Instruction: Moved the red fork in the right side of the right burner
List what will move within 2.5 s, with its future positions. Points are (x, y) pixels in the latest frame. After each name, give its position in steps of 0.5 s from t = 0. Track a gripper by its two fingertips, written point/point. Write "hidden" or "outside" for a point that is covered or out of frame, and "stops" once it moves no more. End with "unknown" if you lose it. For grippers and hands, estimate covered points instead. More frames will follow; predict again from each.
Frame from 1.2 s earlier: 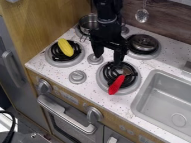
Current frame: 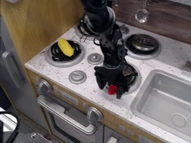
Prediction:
red-handled metal fork: (119, 81) (119, 80) (115, 67) (104, 58) (99, 62) (97, 66)
black robot gripper: (101, 89)/(118, 98) (104, 90)/(117, 97) (102, 78)/(112, 83) (93, 69)/(102, 73) (87, 71)/(99, 76) (83, 72)/(98, 78)

